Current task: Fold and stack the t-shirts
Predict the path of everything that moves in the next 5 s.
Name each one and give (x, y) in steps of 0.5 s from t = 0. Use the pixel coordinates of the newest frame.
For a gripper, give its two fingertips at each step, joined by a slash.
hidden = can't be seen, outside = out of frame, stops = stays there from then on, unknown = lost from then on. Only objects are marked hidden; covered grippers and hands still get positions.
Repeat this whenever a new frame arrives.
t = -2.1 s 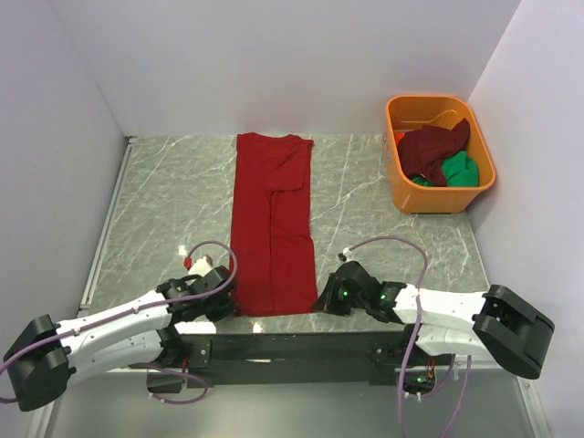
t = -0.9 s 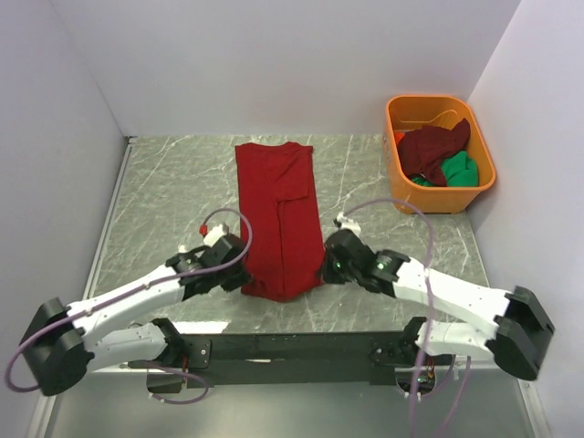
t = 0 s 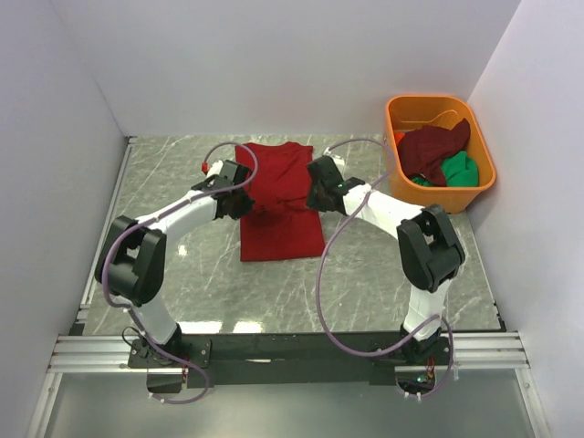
robot's left gripper: (249, 209)/(249, 209) (245, 206)/(245, 206) (244, 204)/(244, 204) (238, 207)/(246, 201) (250, 196)/(251, 195) (265, 198)/(265, 198) (257, 196)/(257, 196) (256, 193)/(256, 193) (256, 180)/(256, 180) (247, 199)/(247, 199) (246, 199)/(246, 199)
robot's right gripper: (311, 205)/(311, 205) (314, 201)/(314, 201) (316, 200)/(316, 200) (311, 196)/(324, 200) (302, 194)/(308, 196) (281, 199)/(283, 199) (283, 195)/(285, 195) (293, 193)/(295, 194) (293, 188)/(295, 189) (312, 193)/(313, 194) (317, 192)/(318, 193)

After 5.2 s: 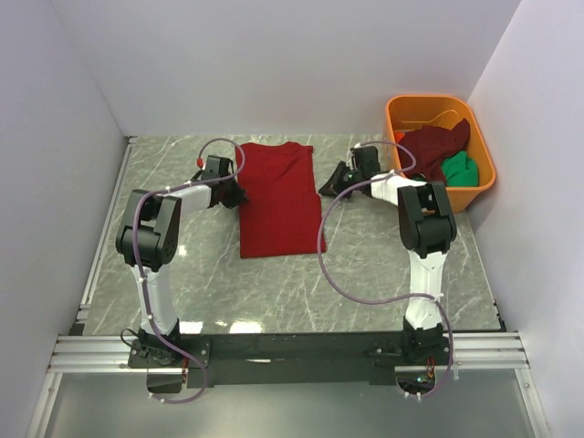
red t-shirt: (279, 201) (279, 201) (279, 201) (279, 201) (279, 201) (279, 201) (282, 209) (289, 231) (289, 221) (288, 209) (288, 201)
robot's left gripper: (246, 199)/(246, 199) (225, 199)/(230, 194) (229, 252)/(238, 244) (236, 253)/(241, 247) (239, 258)/(245, 253) (242, 255)/(244, 253) (245, 261)/(245, 261) (249, 282)/(249, 282) (253, 254)/(253, 254) (250, 200)/(250, 200) (255, 175)/(255, 175)
robot's right gripper: (320, 192)/(321, 193) (325, 198)/(327, 199) (322, 245)/(328, 248) (322, 247)/(328, 250) (320, 249)/(325, 252) (319, 250)/(322, 251) (321, 257)/(321, 257) (332, 288)/(332, 288) (333, 256)/(333, 256) (329, 214)/(329, 214) (320, 180)/(320, 180)

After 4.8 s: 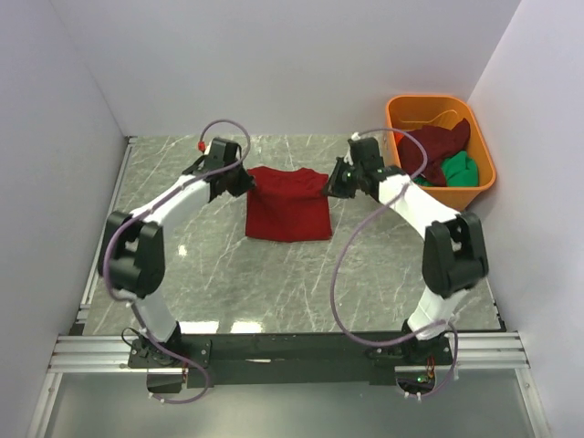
red t-shirt: (288, 205) (287, 198) (286, 194) (286, 192) (286, 192) (286, 192) (279, 193) (221, 210) (175, 237) (151, 258) (145, 265)
robot's left gripper: (254, 185)/(254, 185) (253, 161)/(253, 161) (234, 159)/(243, 149) (241, 177)/(254, 169) (244, 190)/(258, 184) (252, 188)/(258, 186) (249, 191)/(249, 191) (191, 224)/(191, 224) (144, 258)/(144, 258) (125, 289)/(125, 289) (133, 309)/(119, 289)
robot's right gripper: (322, 192)/(322, 192) (322, 167)/(322, 167) (324, 158)/(336, 165) (315, 176)/(322, 179) (322, 189)/(328, 192) (324, 190)/(330, 192) (331, 188)/(337, 190) (328, 198)/(332, 199) (316, 216)/(320, 217) (314, 229)/(319, 229) (320, 237)/(325, 238)

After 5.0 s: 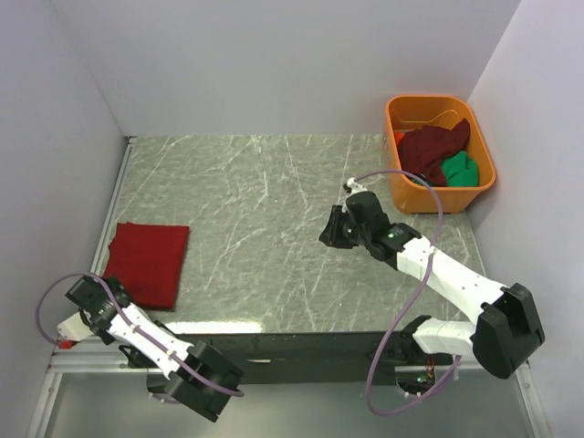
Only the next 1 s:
robot's left gripper: (133, 310)/(116, 286) (105, 265)/(102, 232) (219, 220)/(244, 200)
robot's right gripper: (320, 238)/(325, 238) (321, 238)/(327, 238) (328, 226)/(334, 227)

